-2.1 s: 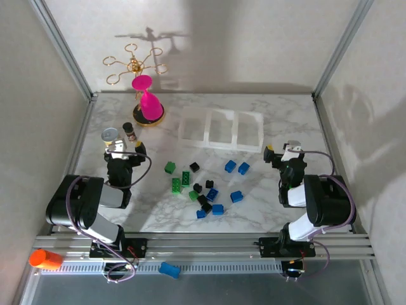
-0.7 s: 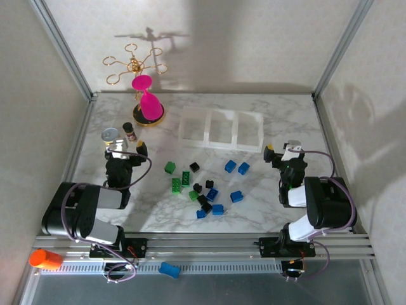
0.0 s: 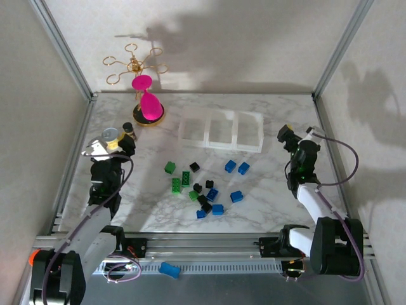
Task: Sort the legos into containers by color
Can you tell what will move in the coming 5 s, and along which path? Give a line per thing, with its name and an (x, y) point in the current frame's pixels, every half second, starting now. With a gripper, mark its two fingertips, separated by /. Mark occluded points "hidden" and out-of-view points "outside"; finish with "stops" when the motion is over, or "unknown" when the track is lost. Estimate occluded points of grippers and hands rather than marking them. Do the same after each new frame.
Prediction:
robot's left gripper: (104, 143)/(123, 133) (128, 149)/(146, 141) (159, 160)/(178, 157) (168, 158)/(188, 157) (166, 157)/(186, 155) (164, 157)/(184, 154) (161, 158)/(182, 154) (160, 158)/(181, 154) (158, 155)/(179, 151) (148, 150)/(169, 145) (143, 147)/(163, 140)
robot's right gripper: (288, 127)/(307, 138) (255, 141)/(274, 149) (226, 164)/(246, 169) (219, 162)/(236, 167) (222, 160)/(236, 165) (222, 160)/(234, 164) (221, 162)/(232, 165) (222, 163)/(229, 164) (217, 156)/(224, 157) (196, 133)/(203, 133) (186, 123)/(192, 123)

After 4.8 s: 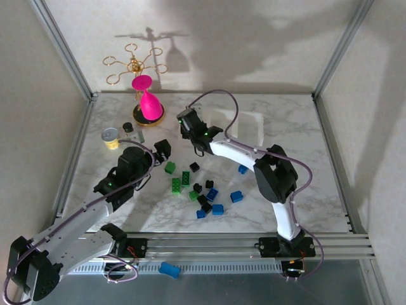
robot's left gripper: (143, 147)/(164, 141) (143, 148)/(163, 141) (143, 150)/(162, 141) (142, 149)/(161, 141) (142, 149)/(161, 141) (142, 150)/(161, 142) (157, 154)/(176, 149) (176, 161)/(196, 159) (180, 158)/(201, 157) stops
robot's right gripper: (188, 125)/(194, 125) (187, 127)/(193, 127) (190, 134)/(196, 133) (190, 138)/(197, 137) (189, 136)/(198, 135) (190, 130)/(202, 129) (217, 145)/(233, 147) (236, 162)/(255, 167) (235, 165)/(254, 171) (236, 165)/(249, 168) (239, 163)/(246, 165)

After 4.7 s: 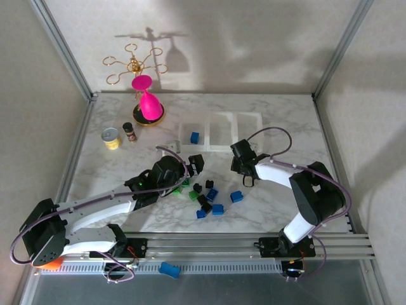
robot's left gripper: (178, 158)/(199, 156) (178, 157)/(198, 155) (173, 153)/(194, 150) (150, 150)/(170, 143) (144, 152)/(164, 144) (143, 153)/(163, 144) (144, 153)/(163, 145) (149, 154)/(169, 147) (167, 162)/(186, 158) (169, 166)/(189, 162) (168, 166)/(188, 162)
robot's right gripper: (237, 165)/(248, 167) (239, 163)/(246, 165) (228, 153)/(235, 154) (198, 136)/(205, 136) (185, 127)/(192, 127) (184, 129)/(192, 129) (184, 128)/(194, 128) (200, 136)/(213, 135) (221, 171)/(237, 171) (229, 196)/(246, 200) (223, 195)/(240, 199)

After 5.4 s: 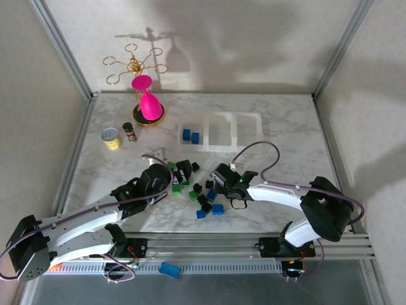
robot's left gripper: (166, 165)/(187, 161) (167, 165)/(187, 161) (166, 164)/(186, 160) (153, 159)/(173, 152) (147, 156)/(166, 147) (147, 155)/(166, 147) (146, 155)/(166, 147) (147, 155)/(166, 147) (159, 160)/(178, 154) (161, 164)/(179, 158) (158, 165)/(177, 159)
robot's right gripper: (220, 187)/(235, 190) (226, 191)/(237, 193) (227, 188)/(234, 188) (200, 150)/(208, 150) (189, 127)/(196, 127) (189, 123)/(196, 122) (186, 123)/(196, 122) (187, 114)/(201, 113) (203, 157)/(219, 154) (206, 187)/(223, 186) (206, 193)/(223, 195)

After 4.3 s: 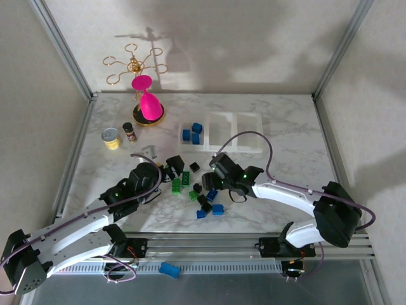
long blue lego brick: (212, 194) hidden hidden hidden hidden hidden hidden hidden hidden (187, 128) (187, 128)
robot's left gripper: (160, 163)/(179, 157) (159, 165)/(178, 158) (158, 165)/(177, 159) (158, 165)/(177, 159) (157, 165)/(176, 159) (148, 156)/(167, 149) (145, 153)/(164, 144) (144, 152)/(163, 144) (147, 156)/(166, 147) (160, 166)/(179, 159) (166, 174)/(186, 169)
robot's right gripper: (207, 181)/(223, 178) (205, 191)/(223, 192) (210, 195)/(225, 196) (215, 195)/(224, 195) (213, 189)/(221, 189) (198, 144)/(206, 144) (187, 129)/(194, 128) (185, 126)/(194, 124) (186, 122)/(198, 120) (200, 161)/(215, 157) (208, 201)/(226, 197)

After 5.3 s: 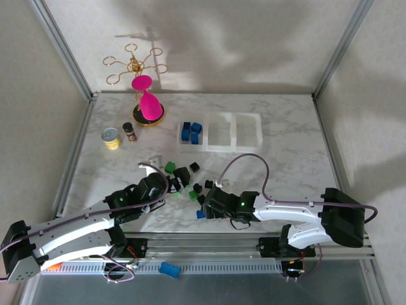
robot's left gripper: (166, 174)/(185, 169) (165, 175)/(185, 169) (165, 175)/(185, 170) (159, 172)/(179, 166) (147, 161)/(166, 153) (147, 157)/(167, 148) (148, 156)/(168, 148) (152, 156)/(171, 148) (162, 163)/(181, 158) (153, 173)/(172, 167) (151, 175)/(171, 169)
robot's right gripper: (209, 209)/(227, 206) (211, 210)/(226, 208) (216, 210)/(227, 208) (213, 189)/(223, 188) (192, 147)/(202, 146) (187, 130)/(196, 129) (183, 127)/(194, 124) (186, 127)/(201, 123) (191, 161)/(208, 155) (192, 209)/(210, 201) (199, 219)/(214, 214)

